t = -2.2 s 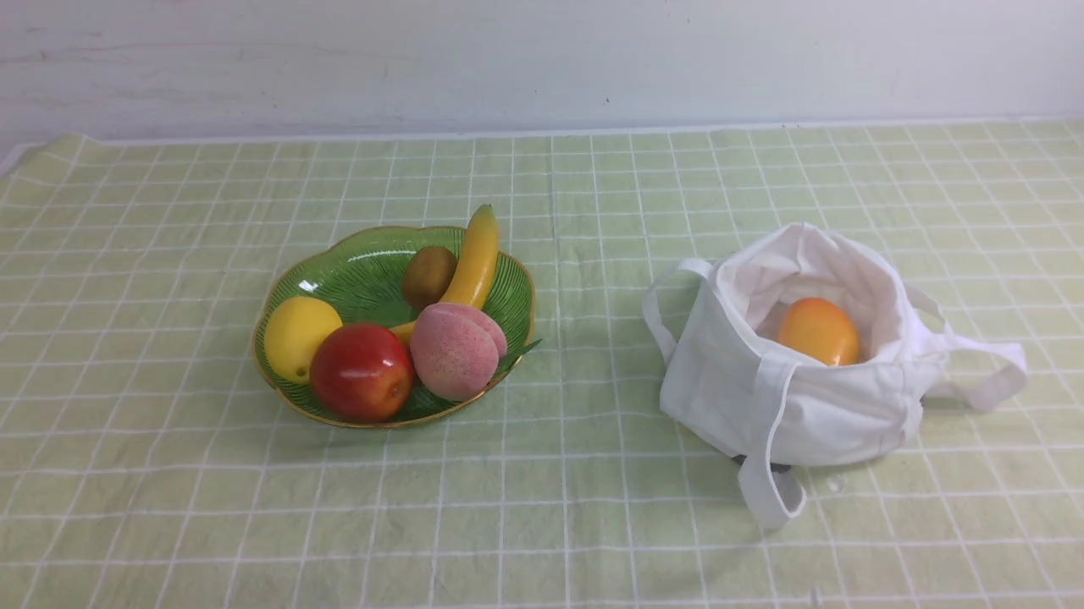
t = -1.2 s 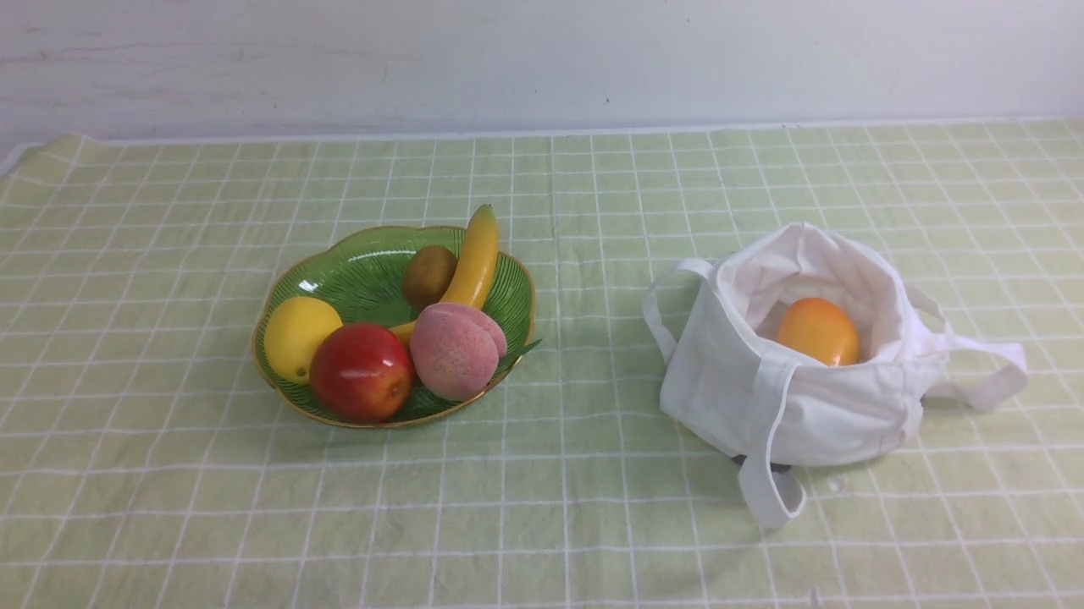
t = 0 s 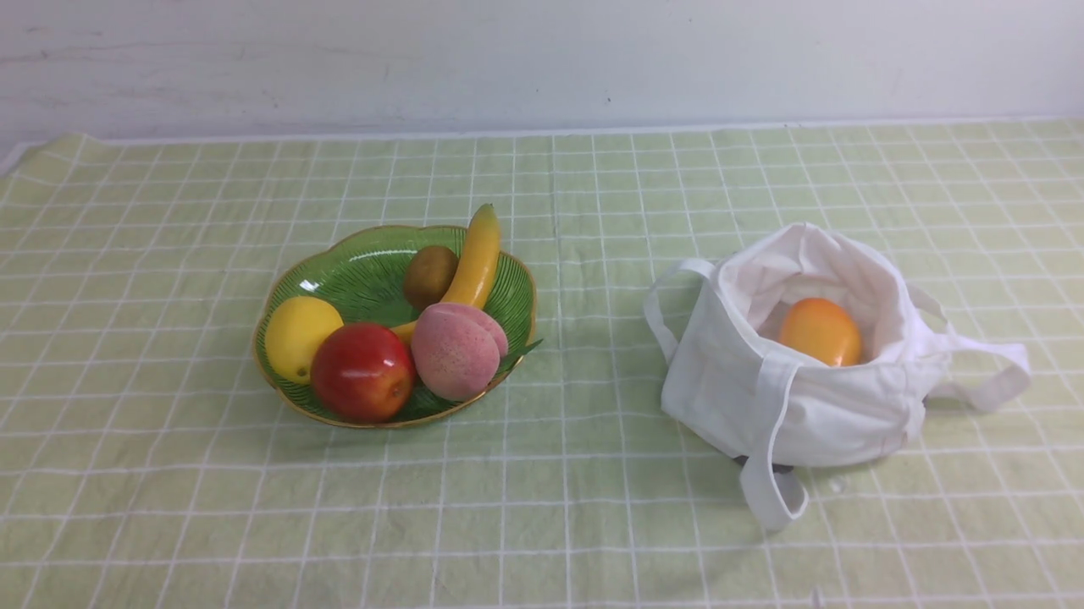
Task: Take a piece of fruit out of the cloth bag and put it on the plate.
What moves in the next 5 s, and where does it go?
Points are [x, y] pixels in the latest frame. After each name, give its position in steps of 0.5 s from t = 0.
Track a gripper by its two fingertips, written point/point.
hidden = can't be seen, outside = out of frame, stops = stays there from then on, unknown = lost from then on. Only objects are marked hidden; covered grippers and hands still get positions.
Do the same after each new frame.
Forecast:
orange-yellow mango: [820, 342] [820, 342] [820, 342] [822, 329] [827, 308] [831, 287] [640, 211] [443, 152] [415, 220] [384, 242] [362, 273]
robot's right gripper: outside outside [931, 186]/[935, 186] [799, 297]/[859, 302] [773, 347]/[851, 356] [785, 309]/[856, 315] [648, 118]/[713, 139] [390, 143]/[460, 145] [384, 212]/[450, 209] [358, 240]/[421, 238] [349, 246]/[422, 243]

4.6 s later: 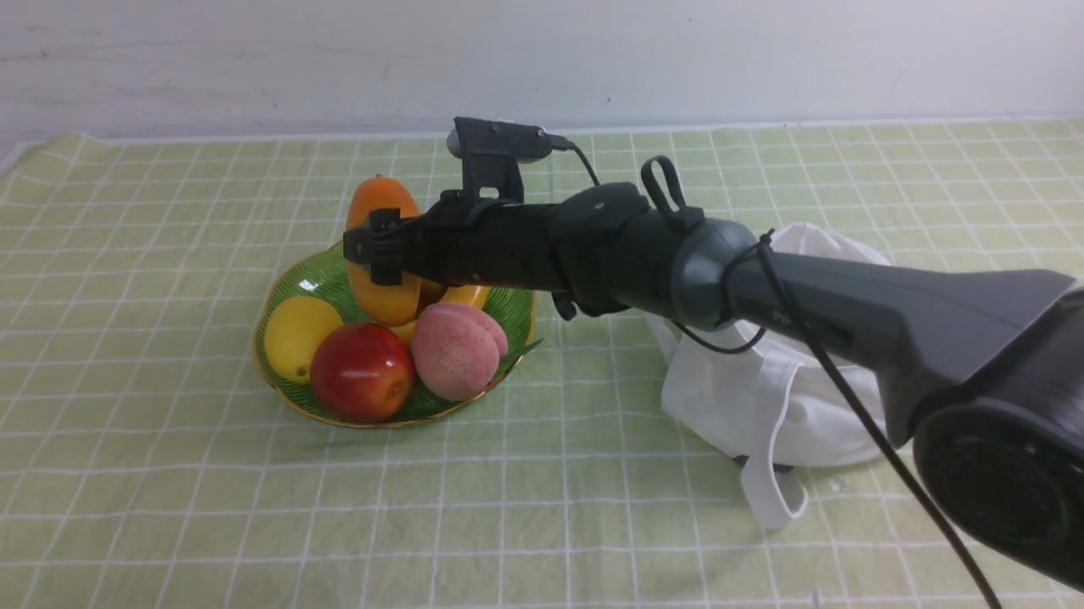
orange-yellow mango: [383, 250] [357, 279] stops
robot's right gripper: [354, 245]/[417, 242] [356, 242]/[428, 240] [469, 98]/[474, 98] outside outside outside outside outside stops

